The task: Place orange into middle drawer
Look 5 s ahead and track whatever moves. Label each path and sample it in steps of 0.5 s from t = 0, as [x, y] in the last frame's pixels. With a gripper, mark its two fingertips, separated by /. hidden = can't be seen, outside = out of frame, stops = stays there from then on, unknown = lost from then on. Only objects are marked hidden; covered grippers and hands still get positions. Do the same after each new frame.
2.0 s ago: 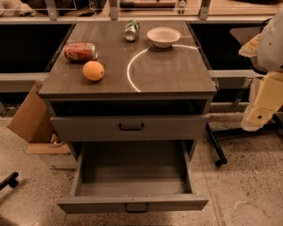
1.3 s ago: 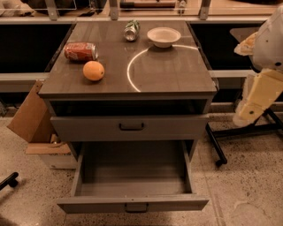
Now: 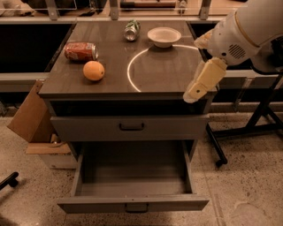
gripper with yellow fingers: [188, 98]/[195, 43] [163, 95]/[176, 43] [141, 94]/[162, 45] [139, 93]/[159, 44] [132, 87]/[151, 41] [123, 81]/[141, 39] [113, 79]/[130, 38] [103, 81]/[121, 42] [96, 83]/[114, 45] [90, 83]/[109, 46] [86, 83]/[104, 47]

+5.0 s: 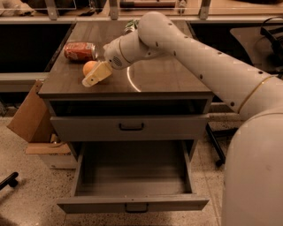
orange: [93, 71] [93, 71] [93, 71] [96, 69] [98, 68] [100, 68] [100, 71] [104, 88] [109, 112] [110, 119] [116, 135]
gripper with yellow fingers: [86, 83]/[104, 47] [84, 85]/[101, 51] [83, 86]/[97, 56] [87, 82]/[98, 56] [90, 79]/[98, 56] [93, 77]/[99, 57] [93, 81]/[99, 60] [97, 99]/[102, 76] [102, 122]/[106, 99] [104, 129]/[107, 106] [111, 146]/[112, 124]

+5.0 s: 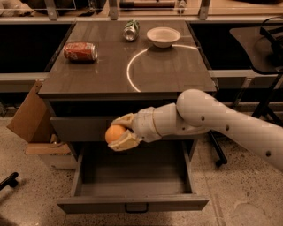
orange: [116, 135] [123, 146] [130, 158] [135, 165] [138, 166] [144, 165] [148, 165] [150, 165] [151, 165] [150, 164] [151, 162]
gripper with yellow fingers: [111, 146]/[112, 124] [117, 156]/[119, 135] [124, 167]/[127, 147] [129, 174]/[133, 155] [131, 174]/[135, 156] [139, 173]/[144, 156] [142, 171]/[148, 156] [144, 171]/[151, 156] [145, 170]/[152, 157] [145, 169]/[152, 156] [145, 167]/[153, 154]

